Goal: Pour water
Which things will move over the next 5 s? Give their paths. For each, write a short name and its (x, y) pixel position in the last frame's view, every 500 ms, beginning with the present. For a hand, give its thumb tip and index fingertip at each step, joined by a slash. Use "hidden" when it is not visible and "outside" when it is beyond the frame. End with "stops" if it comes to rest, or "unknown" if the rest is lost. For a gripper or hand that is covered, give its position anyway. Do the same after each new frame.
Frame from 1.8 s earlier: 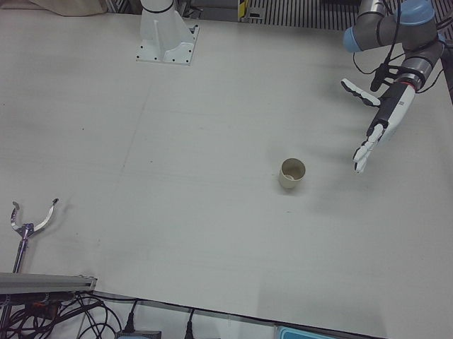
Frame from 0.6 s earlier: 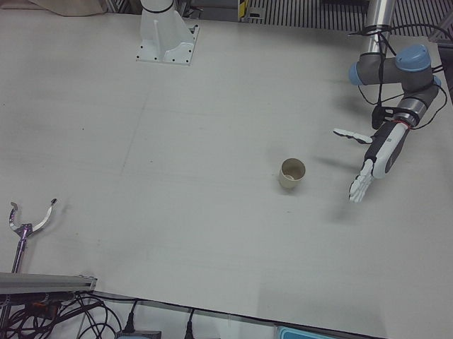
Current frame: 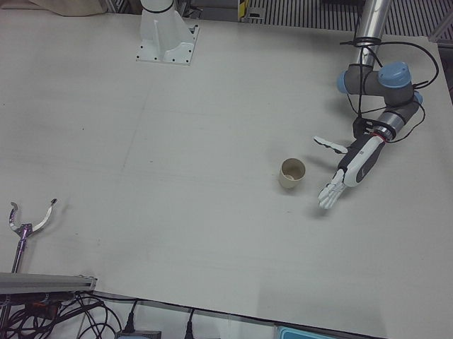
beige cup: (292, 173) (292, 173) (292, 173) (290, 173) (290, 174) (288, 172) (284, 168) (280, 163) (275, 159) (274, 157) (278, 156)
right robot hand: (315, 138)/(319, 198) (306, 140)/(308, 198) (297, 142)/(298, 199) (286, 143)/(287, 202) (281, 151)/(280, 196) (279, 154)/(275, 188) (281, 151)/(272, 179) (282, 147)/(268, 171) (277, 143)/(263, 168) (275, 140)/(262, 165) (278, 139)/(266, 164)

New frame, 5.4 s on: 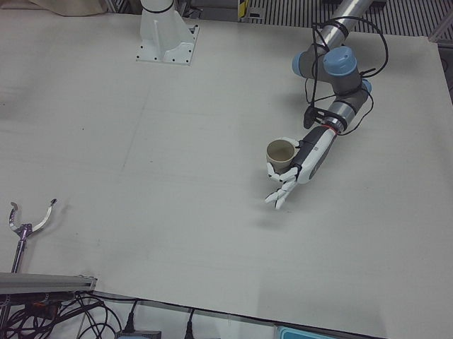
beige cup: (280, 155) (286, 152) (292, 148) (240, 137) (169, 124) (98, 110) (94, 108) (90, 106) (126, 118) (174, 133) (223, 148)
right robot hand: (281, 138)/(268, 164) (287, 135)/(274, 160) (292, 132)/(279, 156) (243, 122)/(228, 145) (173, 110)/(155, 132) (105, 97)/(83, 119) (102, 95)/(79, 117) (98, 92)/(75, 116) (132, 103)/(111, 127) (177, 117)/(161, 142) (223, 131)/(210, 157)

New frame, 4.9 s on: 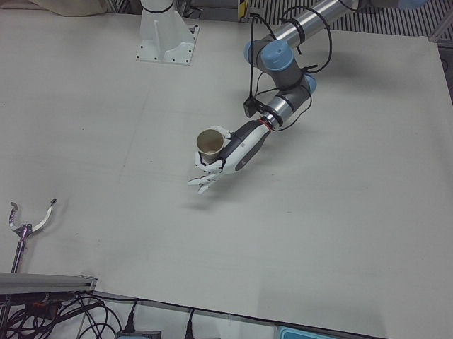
beige cup: (211, 145) (260, 158) (294, 166) (305, 167) (314, 169) (316, 174) (318, 178) (319, 179) stops
right robot hand: (212, 128)/(197, 153) (258, 140)/(247, 166) (289, 148)/(281, 174) (301, 150)/(293, 175) (308, 150)/(303, 182) (308, 149)/(310, 200) (307, 148)/(317, 218) (328, 133)/(341, 212) (352, 115)/(367, 203) (368, 98)/(386, 192) (372, 83)/(394, 181)

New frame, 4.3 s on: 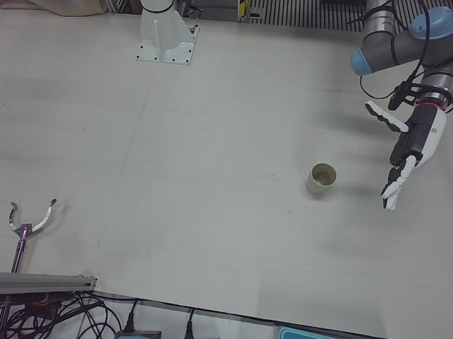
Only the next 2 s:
right robot hand: (367, 104)/(383, 197) (370, 89)/(391, 185) (374, 74)/(399, 173) (369, 66)/(391, 163) (365, 64)/(382, 157)

